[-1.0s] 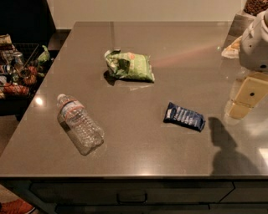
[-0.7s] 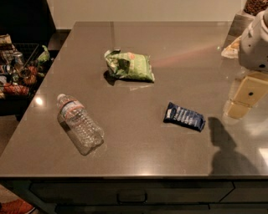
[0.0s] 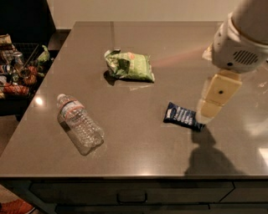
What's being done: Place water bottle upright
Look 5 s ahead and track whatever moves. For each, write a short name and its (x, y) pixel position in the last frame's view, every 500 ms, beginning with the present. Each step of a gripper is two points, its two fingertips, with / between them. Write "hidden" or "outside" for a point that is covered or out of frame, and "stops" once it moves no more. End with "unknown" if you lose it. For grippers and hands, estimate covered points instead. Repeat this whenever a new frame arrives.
robot gripper with yellow fingers: (201, 121)/(204, 57) (187, 122)/(194, 61) (174, 122)/(185, 64) (154, 121)/(169, 68) (121, 117)/(142, 70) (99, 119)/(128, 77) (77, 121)/(115, 84) (59, 124)/(104, 90) (49, 129)/(95, 94) (54, 130)/(87, 104) (62, 127)/(80, 108)

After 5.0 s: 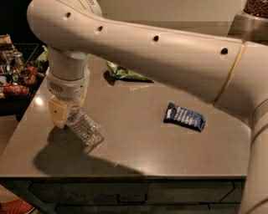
clear plastic water bottle: (80, 121) (81, 105) (83, 85) (88, 76) (92, 66) (98, 61) (105, 65) (109, 71) (112, 75) (115, 79) (116, 80)
robot gripper with yellow fingers: (62, 127)/(80, 108) (63, 110)/(78, 94) (67, 89)/(80, 75) (71, 78)/(85, 62) (75, 67)/(90, 49) (81, 60)/(96, 41) (90, 64)/(106, 44) (95, 70)/(108, 51) (99, 74)/(112, 56) (102, 77)/(117, 59) (103, 79)/(120, 61)

